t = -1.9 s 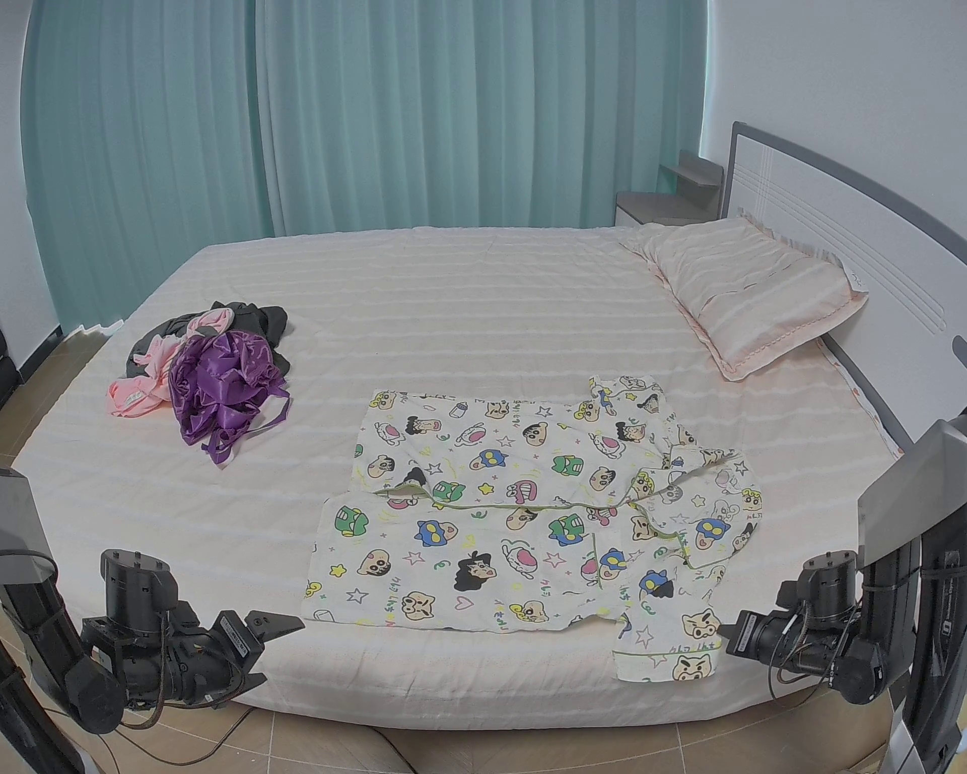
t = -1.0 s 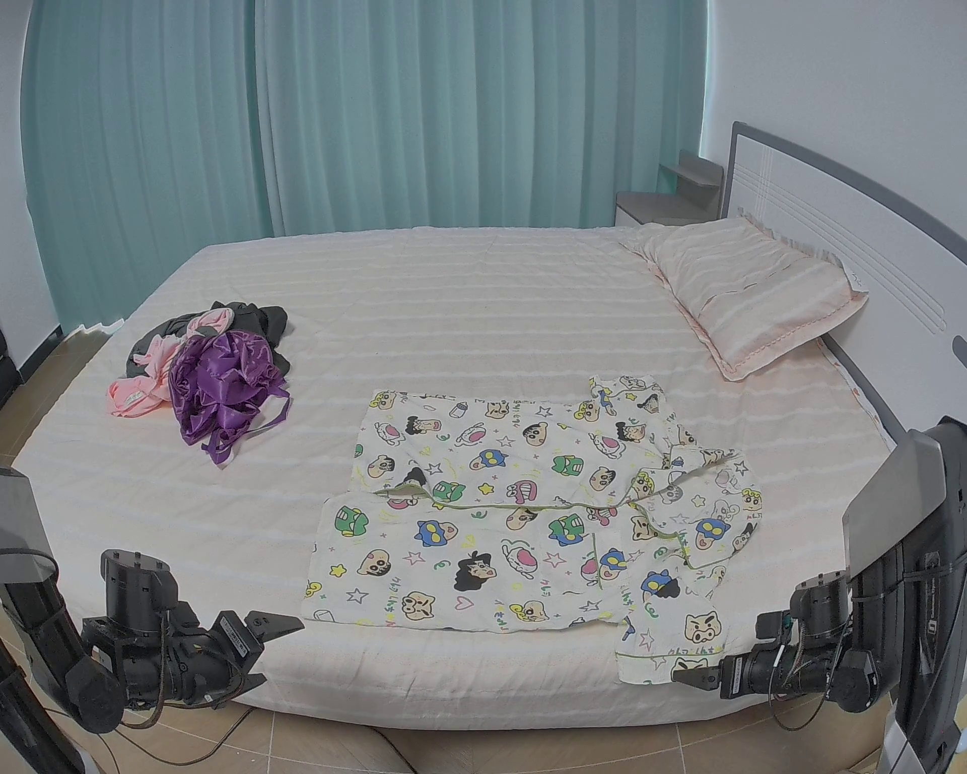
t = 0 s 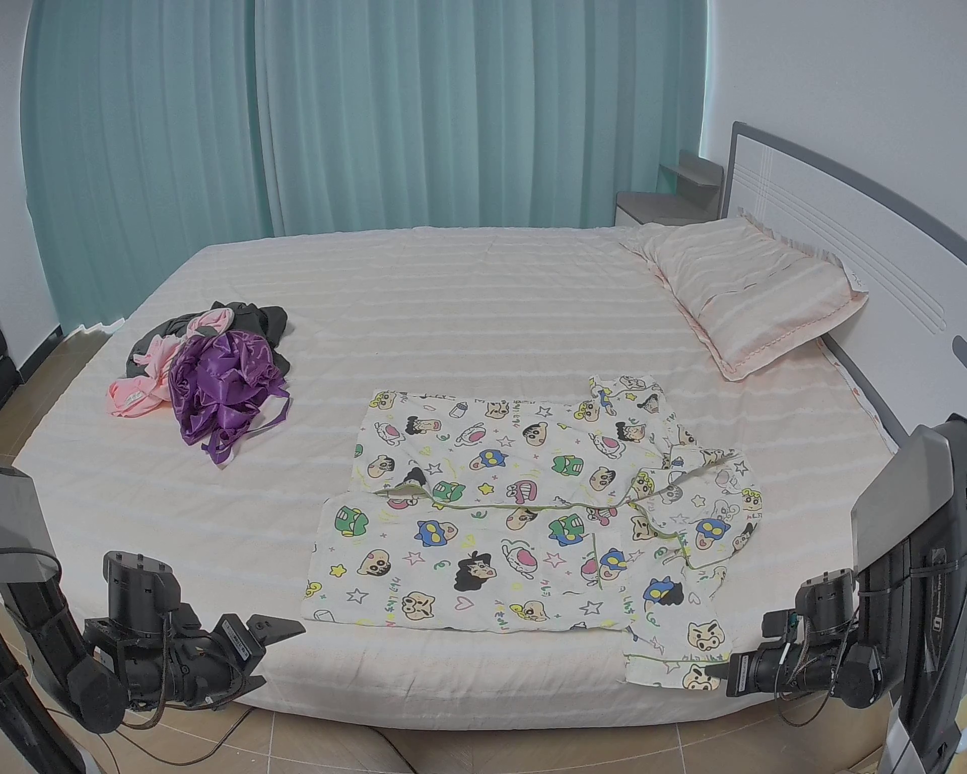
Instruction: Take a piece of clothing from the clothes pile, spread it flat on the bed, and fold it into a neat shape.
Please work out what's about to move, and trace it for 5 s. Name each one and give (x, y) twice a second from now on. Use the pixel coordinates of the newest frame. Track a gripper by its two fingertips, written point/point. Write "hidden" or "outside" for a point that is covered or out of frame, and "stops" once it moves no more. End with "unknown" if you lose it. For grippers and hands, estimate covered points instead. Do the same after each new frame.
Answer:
white cartoon-print pajama shirt: (547, 520) (549, 522) (550, 523) (551, 522) (570, 523) (573, 523) (573, 523) (572, 524) (571, 524) (569, 530) (563, 543)
robot's left gripper: (264, 678)/(302, 629) (262, 687)/(305, 644) (265, 682)/(307, 643) (260, 678)/(299, 636) (259, 666)/(297, 624) (290, 642)/(343, 607) (318, 628)/(373, 596) (328, 625)/(384, 593) (355, 602)/(357, 600) (338, 624)/(340, 622) (324, 645)/(327, 644)
robot's right gripper: (708, 670)/(710, 669) (719, 697)/(721, 697) (719, 691)/(722, 691) (719, 688)/(722, 688) (720, 688)/(722, 688) (722, 686)/(724, 685) (724, 683)/(726, 683) (724, 682)/(726, 681) (725, 681)/(728, 681) (740, 694)/(742, 693) (746, 705)/(748, 704)

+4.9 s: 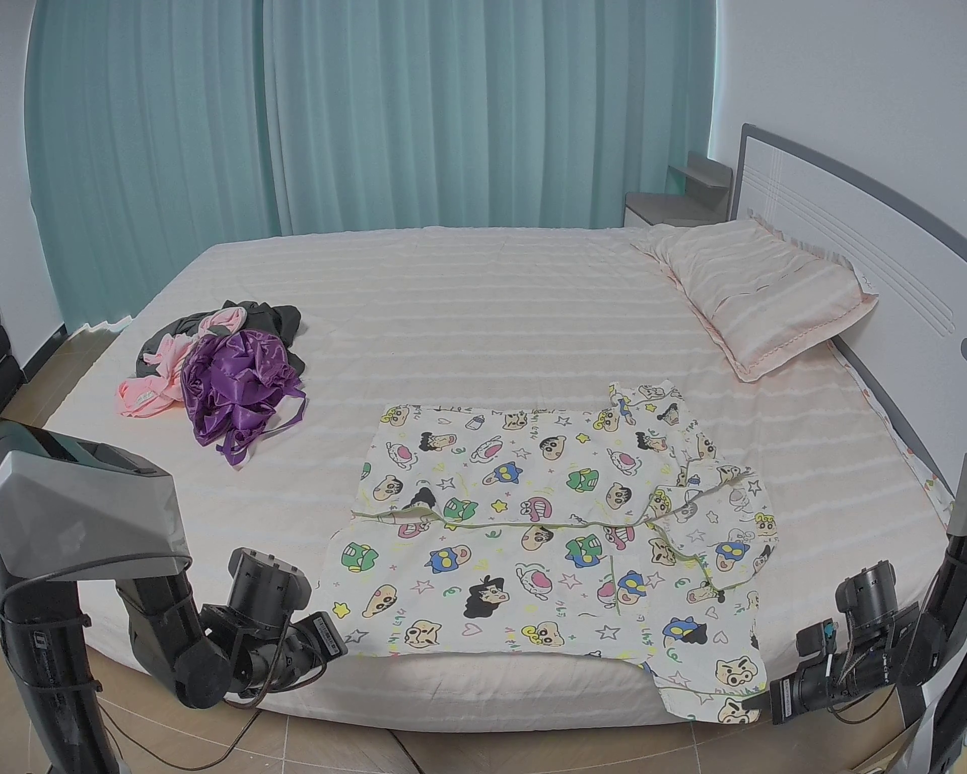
white cartoon-print pajama shirt: (564, 541) (559, 558) (558, 558) (558, 543) (558, 530) (555, 521) stops
robot's left gripper: (325, 643)/(328, 642) (317, 670)/(320, 669) (323, 651)/(326, 649) (327, 629)/(330, 627) (331, 584)/(334, 582) (344, 553)/(347, 551) (352, 538)/(354, 536) (355, 535)/(357, 533) (329, 557)/(377, 508) (303, 590)/(348, 530) (309, 596)/(347, 529)
robot's right gripper: (745, 705)/(747, 704) (753, 720)/(755, 719) (752, 690)/(754, 689) (747, 606)/(750, 606) (744, 556)/(746, 556) (740, 521)/(742, 522) (740, 503)/(742, 504) (735, 498)/(737, 499) (713, 485)/(750, 522) (715, 478)/(751, 530) (692, 495)/(730, 544)

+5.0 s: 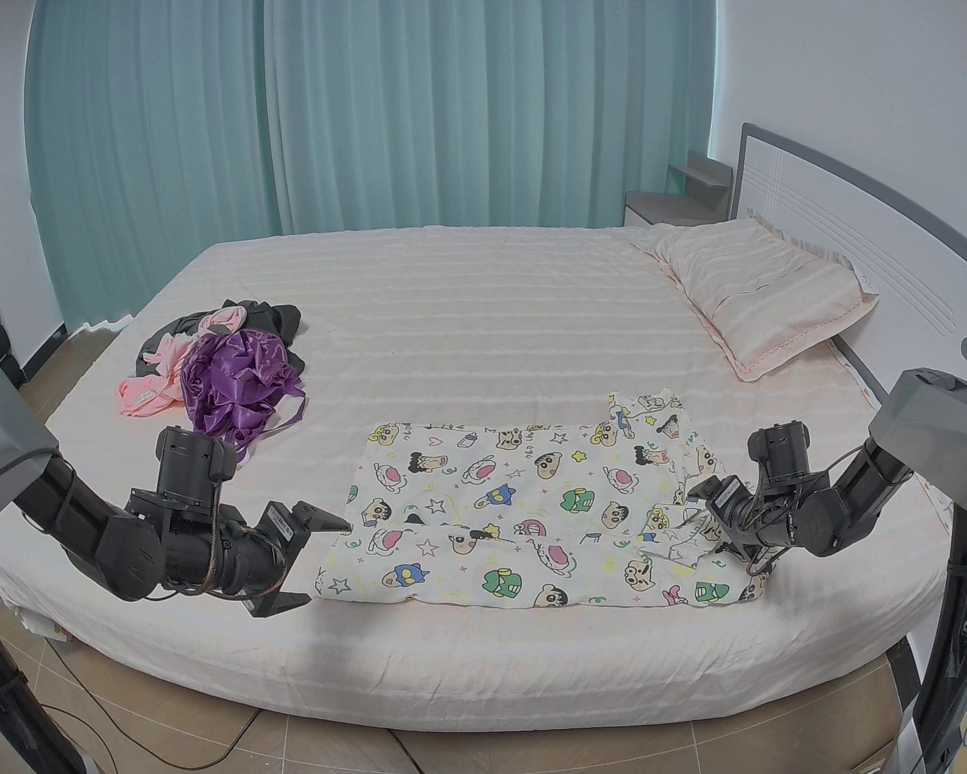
robot's right gripper: (692, 495)/(730, 544) (687, 496)/(723, 543) (710, 521)/(711, 523) (725, 522)/(727, 524) (727, 551)/(729, 553) (699, 561)/(750, 604) (646, 513)/(697, 561) (565, 539)/(624, 576) (555, 521)/(613, 555) (555, 512)/(613, 544) (567, 526)/(630, 560)

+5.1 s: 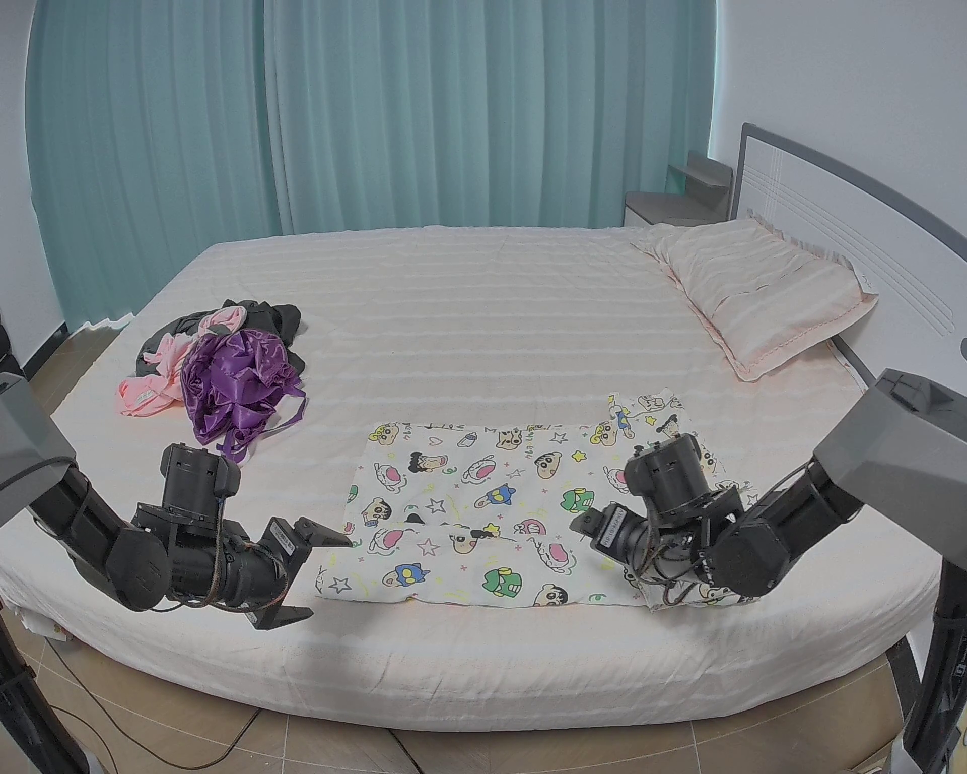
white cartoon-print pajama shirt: (553, 515) (553, 515) (553, 515) (554, 531) (559, 553) (579, 561) (599, 568) (607, 572) stops
robot's left gripper: (312, 610)/(349, 544) (313, 610)/(350, 545) (313, 610)/(350, 544) (314, 608)/(351, 543) (313, 610)/(351, 545) (314, 603)/(349, 538) (323, 609)/(365, 553) (364, 617)/(424, 604) (369, 632)/(432, 628) (367, 638)/(430, 635) (382, 651)/(386, 651)
robot's right gripper: (580, 525)/(642, 561) (666, 512)/(712, 555) (683, 521)/(727, 563) (696, 515)/(740, 561) (695, 529)/(740, 573) (694, 534)/(740, 577) (694, 535)/(740, 577) (689, 541)/(736, 582) stops

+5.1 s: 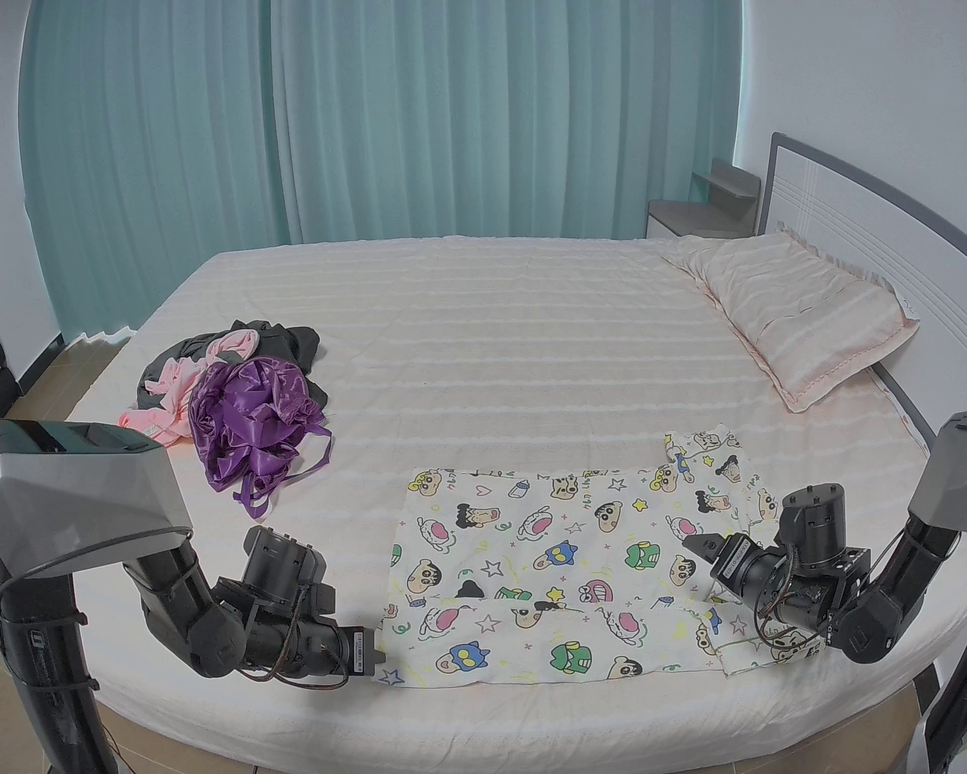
robot's left gripper: (379, 657)/(383, 657) (366, 672)/(380, 672) (347, 632)/(412, 628) (365, 616)/(429, 605) (376, 618)/(439, 608) (407, 613)/(410, 613) (401, 616)/(404, 615) (398, 619)/(401, 619) (394, 619)/(396, 618) (390, 617)/(393, 616) (385, 610)/(387, 610)
robot's right gripper: (688, 542)/(735, 582) (688, 543)/(735, 583) (688, 544)/(737, 581) (720, 534)/(770, 563) (760, 556)/(805, 580) (780, 568)/(822, 586) (774, 589)/(813, 595) (756, 605)/(788, 608) (779, 599)/(781, 599) (787, 574)/(788, 575) (785, 562)/(786, 562)

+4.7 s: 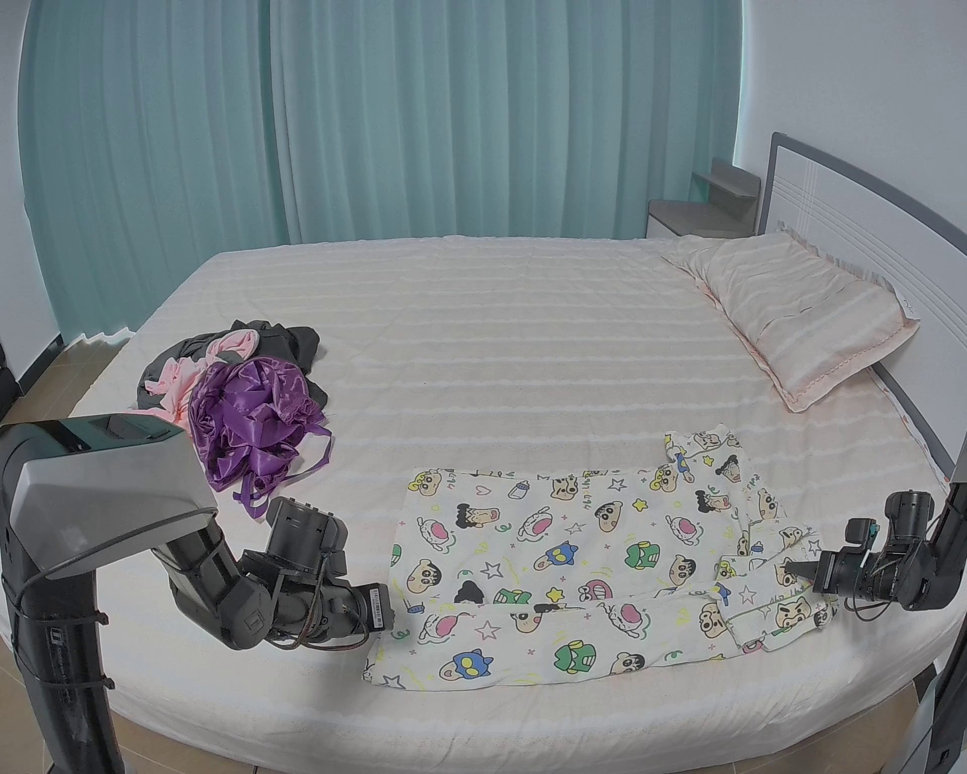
white cartoon-print pajama shirt: (606, 571) (606, 570) (606, 571) (606, 571) (606, 571) (606, 575) (607, 593) (598, 596) (536, 597) (525, 601) (517, 605)
robot's left gripper: (387, 614)/(391, 614) (383, 610)/(386, 609) (381, 608)/(384, 608) (364, 602)/(367, 601) (333, 585)/(335, 583) (313, 570)/(315, 568) (321, 579)/(323, 576) (332, 590)/(334, 588) (334, 594)/(336, 591) (317, 591)/(351, 545) (294, 511)/(339, 472)
robot's right gripper: (788, 566)/(789, 566) (784, 561)/(785, 561) (775, 560)/(777, 560) (765, 557)/(801, 560) (786, 517)/(820, 539) (758, 516)/(794, 548) (754, 520)/(791, 551) (752, 527)/(789, 558) (748, 531)/(786, 562) (746, 534)/(784, 564) (738, 540)/(777, 569)

